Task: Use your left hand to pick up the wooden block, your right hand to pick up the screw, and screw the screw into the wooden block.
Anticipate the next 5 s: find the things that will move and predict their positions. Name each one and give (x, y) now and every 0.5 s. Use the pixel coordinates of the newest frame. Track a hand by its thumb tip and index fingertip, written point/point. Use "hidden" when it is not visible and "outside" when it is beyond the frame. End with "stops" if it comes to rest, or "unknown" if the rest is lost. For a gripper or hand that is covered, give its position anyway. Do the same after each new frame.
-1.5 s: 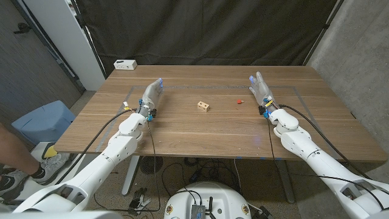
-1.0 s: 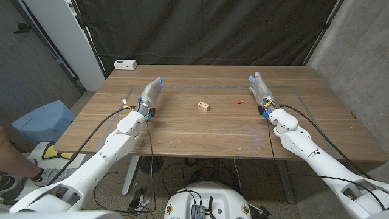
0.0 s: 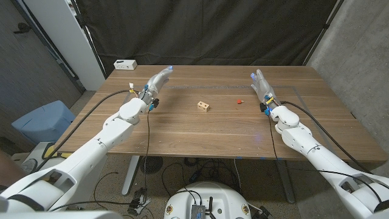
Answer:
left hand: (168, 79)/(170, 68) (176, 76)/(177, 67) (183, 73)/(183, 66) (188, 74)/(189, 67) (191, 78)/(195, 69) (194, 82)/(199, 72) (194, 85)/(201, 76) (193, 87)/(202, 78) (194, 89)/(204, 80) (195, 92)/(205, 84) (197, 95)/(206, 87)
right hand: (252, 85)/(252, 75) (253, 85)/(254, 75) (254, 85)/(255, 75) (256, 85)/(257, 75) (257, 85)/(259, 74) (259, 85)/(260, 74) (260, 86)/(261, 76) (260, 86)/(262, 76) stops

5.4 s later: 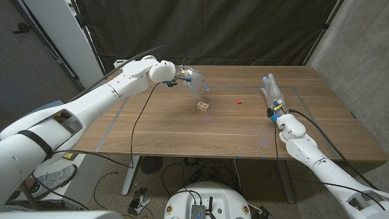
left hand: (198, 98)/(207, 89) (199, 102)/(209, 92) (199, 106)/(208, 95) (198, 107)/(207, 96) (200, 109)/(207, 97) (201, 110)/(207, 99) (202, 110)/(209, 101) stops

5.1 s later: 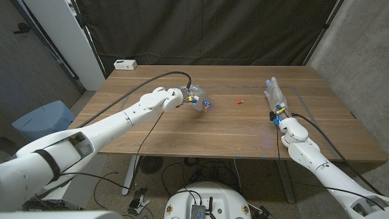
wooden block with holes: (204, 106) (204, 106) (204, 106) (203, 107) (203, 107) (202, 107) (202, 107) (202, 106) (203, 104) (203, 101) (204, 96)
left hand: (200, 110)/(208, 103) (199, 111)/(207, 104) (199, 111)/(206, 104) (199, 111)/(205, 104) (198, 111)/(205, 104) (198, 111)/(204, 103) (198, 111)/(204, 103) (198, 110)/(204, 103) (199, 108)/(204, 100) (200, 106)/(204, 97) (200, 101)/(204, 92)

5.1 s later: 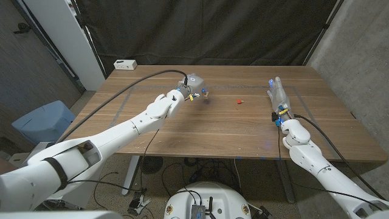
wooden block with holes: (204, 95) (206, 89) (208, 85) (209, 81) (211, 78) (211, 77) (211, 77) (212, 77) stops
left hand: (201, 100)/(204, 91) (202, 94)/(205, 86) (204, 90)/(207, 82) (207, 86)/(208, 79) (208, 84)/(208, 77) (209, 82)/(208, 76) (210, 83)/(208, 77) (211, 83)/(209, 77) (212, 83)/(209, 77) stops
right hand: (267, 91)/(270, 80) (268, 91)/(271, 80) (268, 90)/(270, 79) (268, 90)/(270, 79) (267, 89)/(268, 78) (266, 88)/(265, 78) (264, 88)/(261, 77) (259, 86)/(258, 77) (252, 82)/(255, 76) (250, 83)/(254, 77) (250, 87)/(254, 80)

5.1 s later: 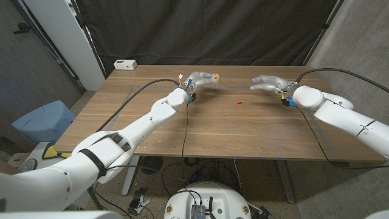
right hand: (250, 88)/(253, 80) (250, 92)/(252, 83) (249, 93)/(248, 83) (247, 93)/(244, 82) (245, 95)/(242, 84) (244, 96)/(240, 86) (243, 98)/(239, 88) (243, 99)/(239, 90) (243, 101)/(239, 92) stops

